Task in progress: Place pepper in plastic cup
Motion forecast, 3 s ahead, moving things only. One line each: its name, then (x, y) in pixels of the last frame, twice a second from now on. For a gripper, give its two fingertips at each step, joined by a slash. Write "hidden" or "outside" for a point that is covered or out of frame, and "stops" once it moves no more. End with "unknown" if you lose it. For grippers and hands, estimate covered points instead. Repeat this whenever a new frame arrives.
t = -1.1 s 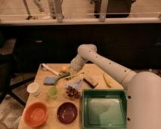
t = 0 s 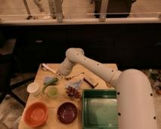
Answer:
green chili pepper: (50, 83) (48, 88) (49, 89) (50, 90) stops
robot's right gripper: (58, 80)/(57, 79) (56, 84)/(56, 83) (58, 86)/(57, 85) (59, 87)/(57, 85) (62, 90)/(54, 82) (64, 92)/(53, 80) (64, 92)/(53, 80)

